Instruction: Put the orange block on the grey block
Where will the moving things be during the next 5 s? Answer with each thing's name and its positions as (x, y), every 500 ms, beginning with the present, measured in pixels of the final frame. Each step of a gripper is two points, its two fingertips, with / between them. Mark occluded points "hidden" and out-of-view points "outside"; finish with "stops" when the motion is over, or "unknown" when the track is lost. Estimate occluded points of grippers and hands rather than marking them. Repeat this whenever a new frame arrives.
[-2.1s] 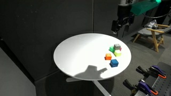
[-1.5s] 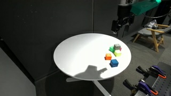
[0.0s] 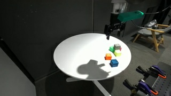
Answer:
gripper: (119, 36)/(109, 39) (116, 39)/(106, 40) (112, 42)/(103, 43) (112, 46)/(103, 46) (112, 49)/(103, 49) (111, 51)/(103, 51) (111, 52)/(103, 52) (112, 53)/(104, 53) (113, 54)/(105, 54) stops

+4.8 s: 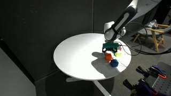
orange block: (108, 57) (109, 57) (109, 56) (110, 53) (111, 49) (112, 44) (113, 39) (114, 36) (115, 35) (117, 36) (118, 37)
gripper: (114, 55)/(106, 55) (113, 56)/(107, 56) (111, 55)/(107, 55) (112, 53)/(107, 53) (114, 48)/(109, 49) (115, 43)/(110, 44) (116, 38)/(111, 38) (117, 36)/(112, 35) (118, 35)/(113, 35) (120, 35)/(115, 35) (121, 37)/(116, 36)

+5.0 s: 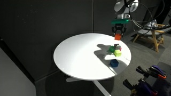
orange block: (118, 37) (118, 39) (118, 41) (119, 42) (119, 42) stops
gripper: (121, 37)/(116, 36) (121, 39)/(116, 39) (121, 41)/(117, 41) (122, 41)/(117, 41) (122, 41)/(117, 41) (122, 42)/(117, 42) (123, 41)/(115, 41) (122, 40)/(114, 40) (121, 36)/(112, 36) (124, 32)/(114, 34) (129, 28)/(119, 30)

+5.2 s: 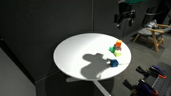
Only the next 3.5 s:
gripper: (131, 26)/(120, 29) (134, 23)/(123, 26) (134, 19)/(124, 20) (139, 18)/(129, 18) (142, 16)/(133, 17) (144, 14)/(135, 16) (144, 15)/(135, 16) unknown

